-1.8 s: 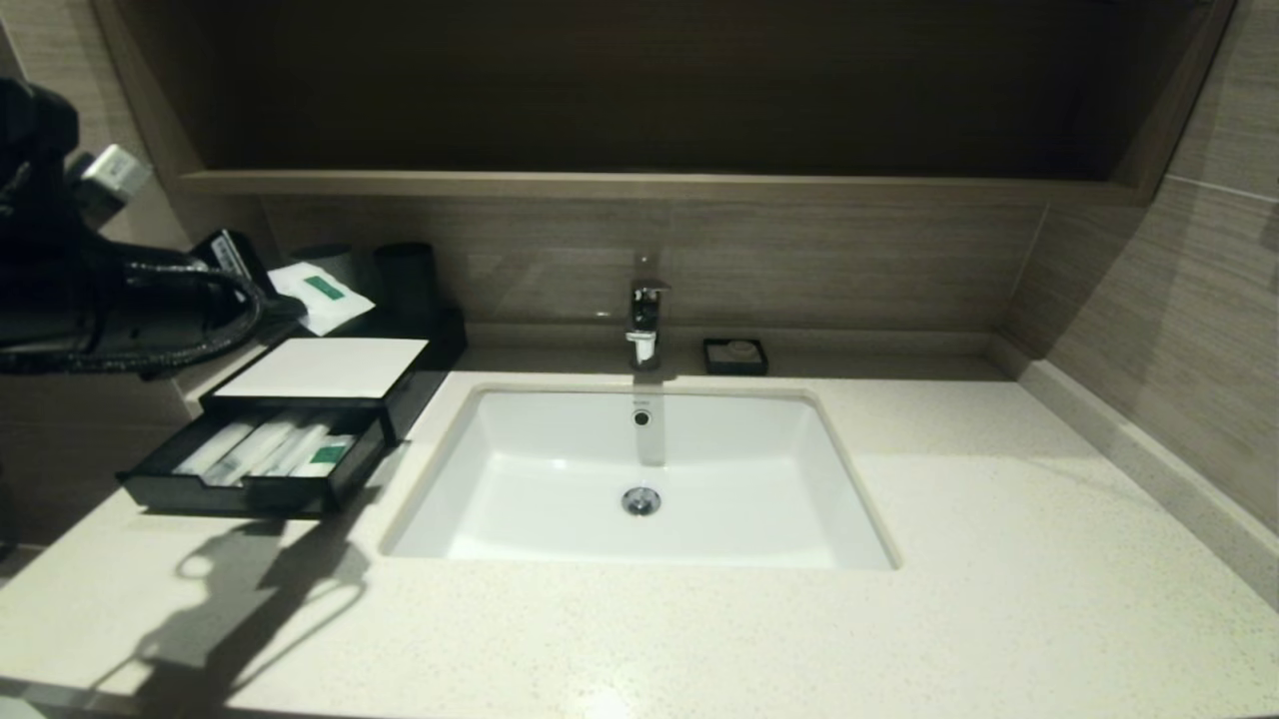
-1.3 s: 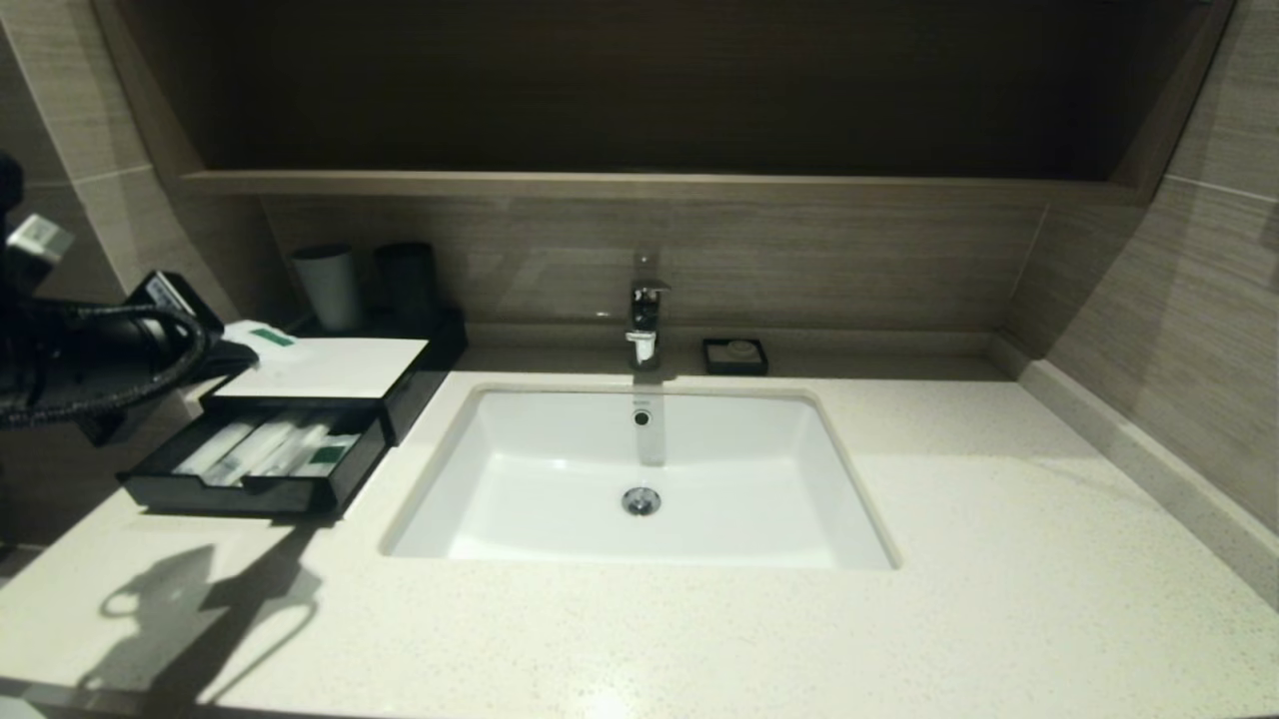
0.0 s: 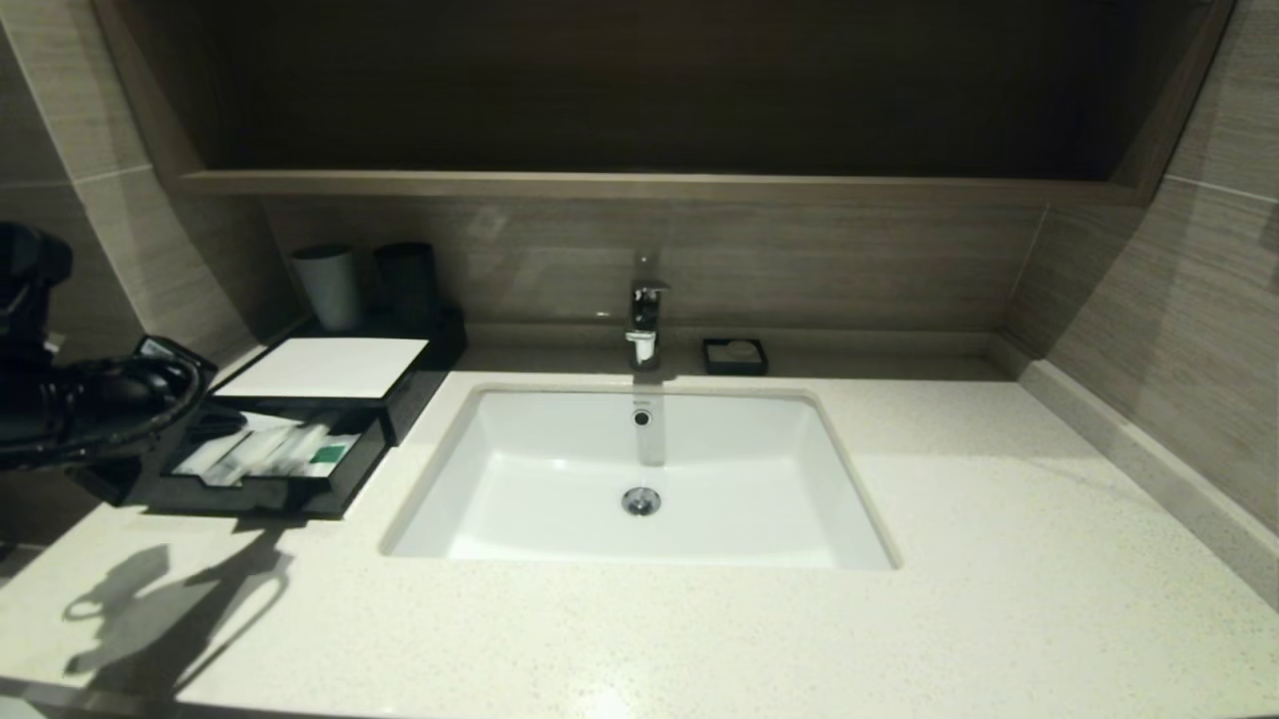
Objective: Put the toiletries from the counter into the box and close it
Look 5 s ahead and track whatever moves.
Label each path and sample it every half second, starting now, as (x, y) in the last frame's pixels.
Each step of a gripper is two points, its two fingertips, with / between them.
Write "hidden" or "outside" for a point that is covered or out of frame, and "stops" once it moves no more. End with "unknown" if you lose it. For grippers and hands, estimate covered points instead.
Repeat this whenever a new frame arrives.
white toiletry packet with green label: (268, 429) (276, 432) (284, 433) (287, 435) (290, 437) (292, 437) (292, 441) (296, 444) stops
robot's left gripper: (236, 425)/(238, 423) (261, 416)/(263, 414) (276, 412)/(277, 409) (286, 410)/(288, 408) (295, 412)/(296, 410) (299, 412)/(300, 410) (292, 424)/(302, 403) (276, 456)/(309, 390) (258, 453)/(300, 366) (231, 440)/(275, 365) (198, 398)/(201, 396)

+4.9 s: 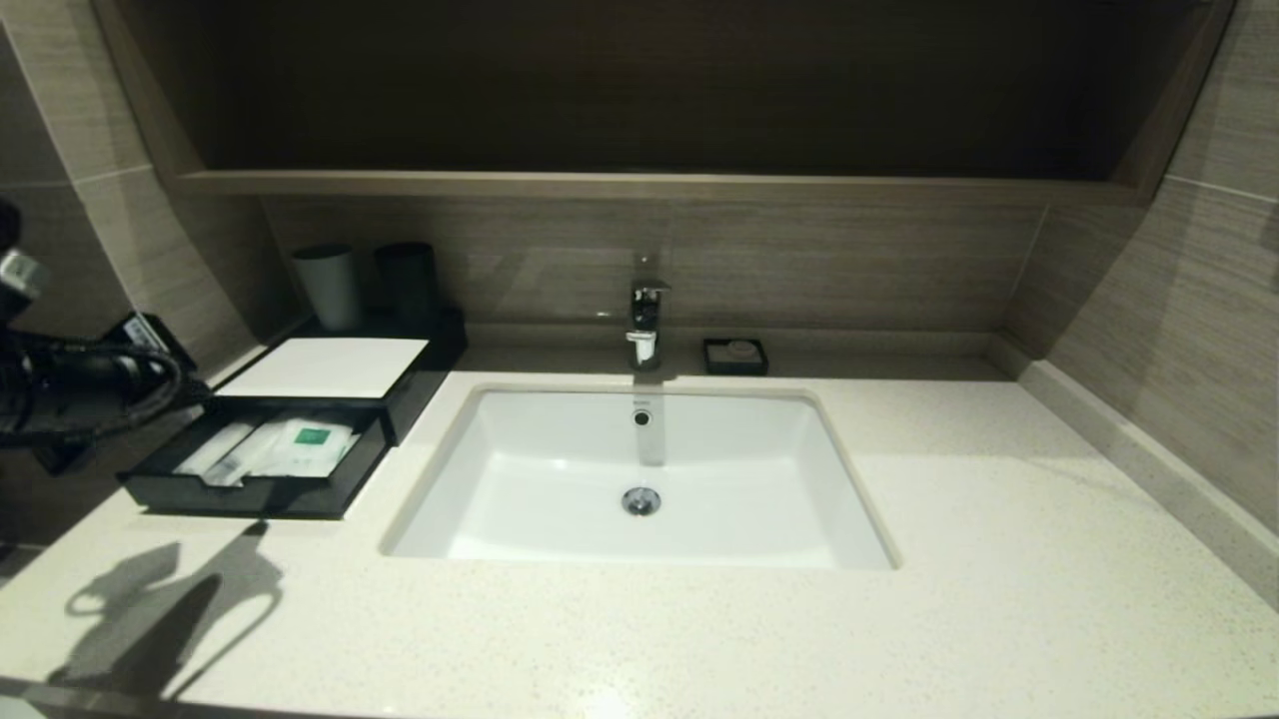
robot's left gripper: (202, 398)/(205, 396) (144, 409)/(148, 408) (140, 454)/(143, 453) (159, 464)/(163, 464) (190, 471)/(193, 471) (230, 470)/(233, 470) (246, 468)/(248, 468) (255, 470)/(258, 470) (250, 478)/(252, 478) (252, 486)/(255, 486) (252, 490)/(254, 489)

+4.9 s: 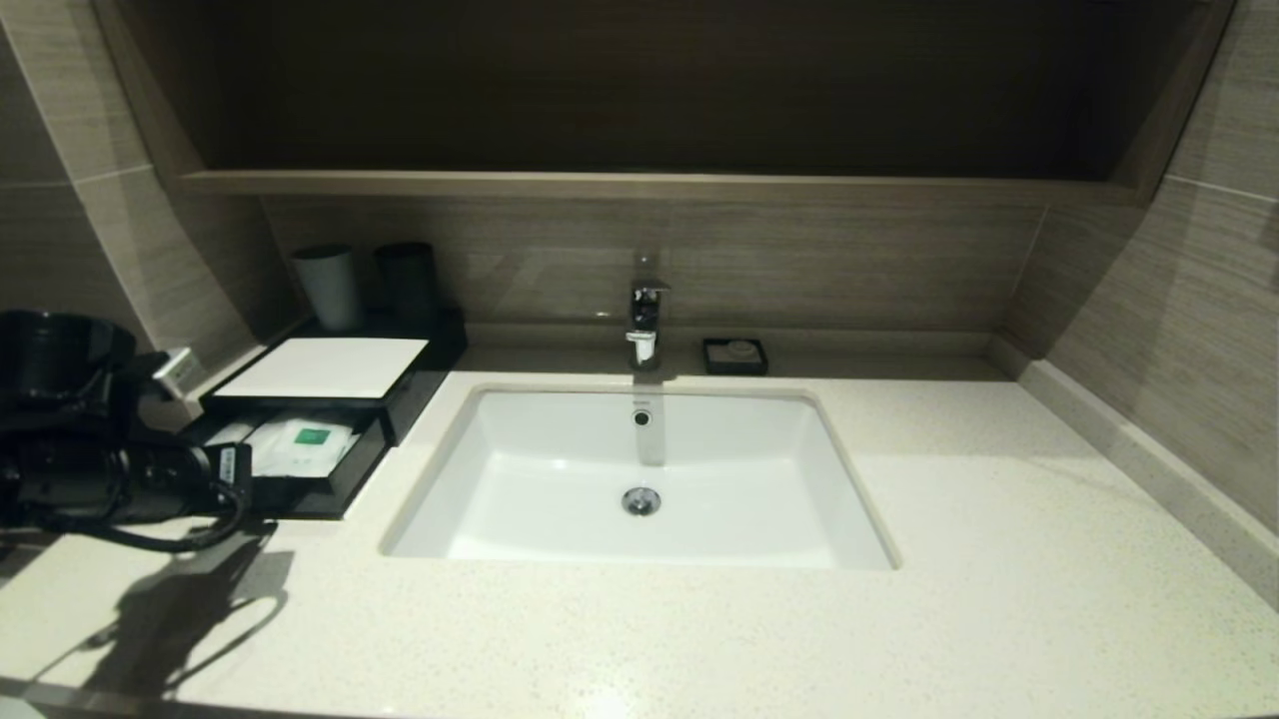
white toiletry packet with green label: (300, 447) (301, 446) (302, 445) (304, 443) (310, 436) (316, 429) (322, 422) (327, 416) (332, 411) (336, 407) hidden
black box drawer: (262, 461) (263, 460) (265, 459) (266, 457) (273, 450) (280, 443) (286, 436) (291, 430) (296, 425) (301, 420) (305, 416)
robot's left gripper: (251, 489)/(254, 489) (255, 489)/(258, 489) (253, 470)/(255, 469) (247, 483)/(249, 482) (257, 487)/(260, 487) (269, 468)/(272, 468) (280, 463)/(282, 462) (288, 457)/(290, 457) (300, 451)/(302, 451) (306, 444)/(308, 444) (309, 443)/(311, 442)

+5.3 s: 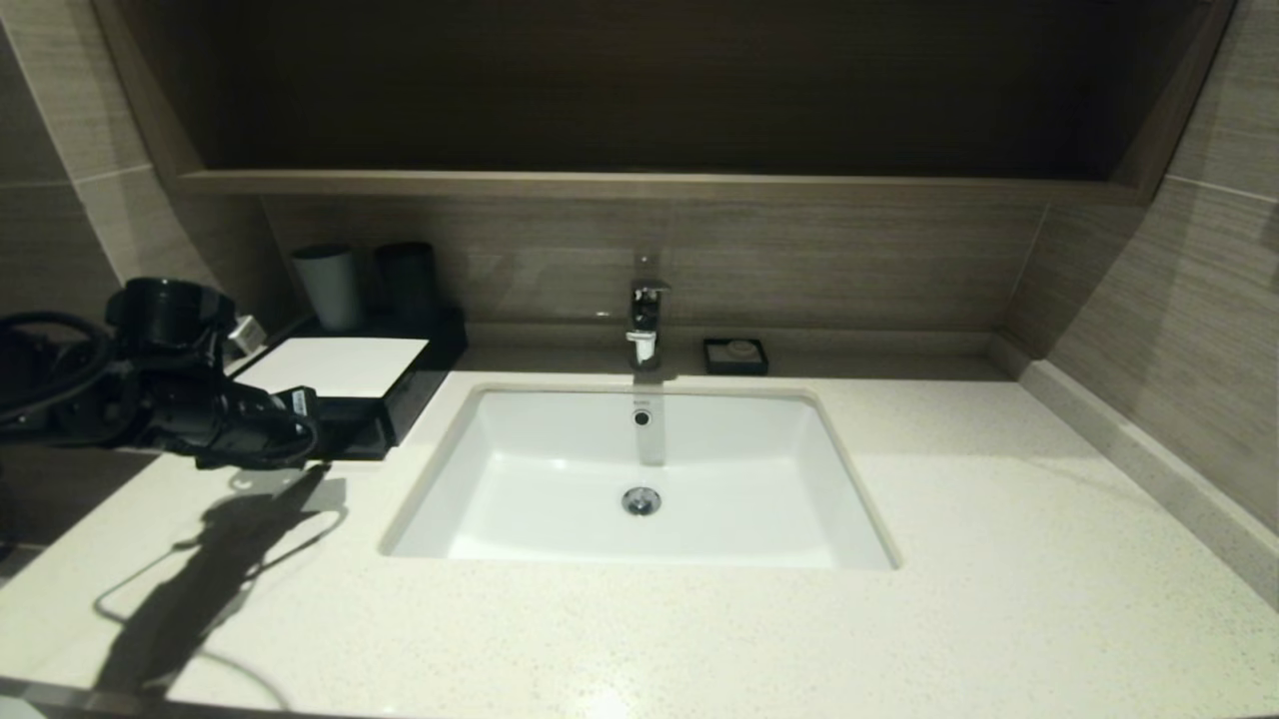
robot's left gripper: (313, 438)/(316, 437) (318, 437)/(320, 436) (320, 432)/(322, 431) (321, 429)/(323, 429) (322, 424)/(325, 423) (324, 421)/(326, 420) (325, 420)/(327, 420) (317, 424)/(319, 423) (309, 424)/(311, 424) (298, 419)/(300, 419) (276, 419)/(278, 418)

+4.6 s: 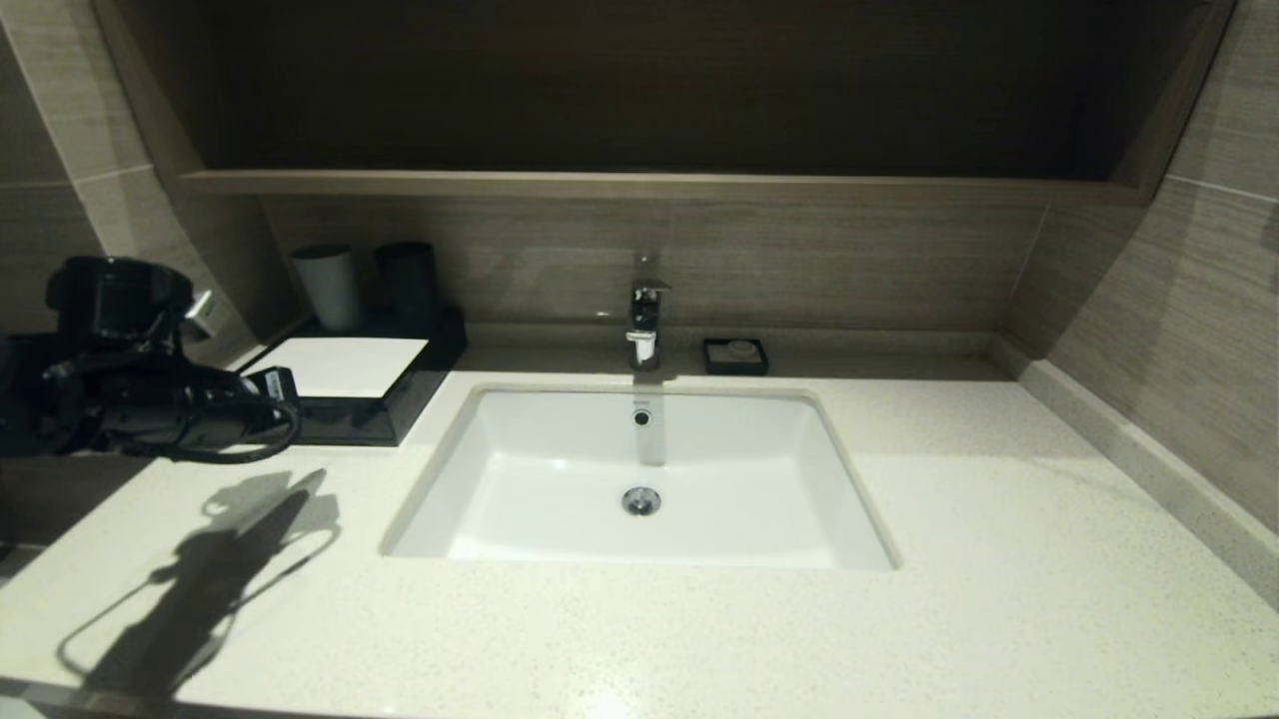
robot's left gripper: (295, 419)/(298, 418) (268, 420)/(270, 419) (214, 401)/(216, 400) (180, 393)/(183, 393) (137, 412)/(141, 411) (74, 453)/(78, 453) (9, 526)/(13, 526) outside outside outside outside

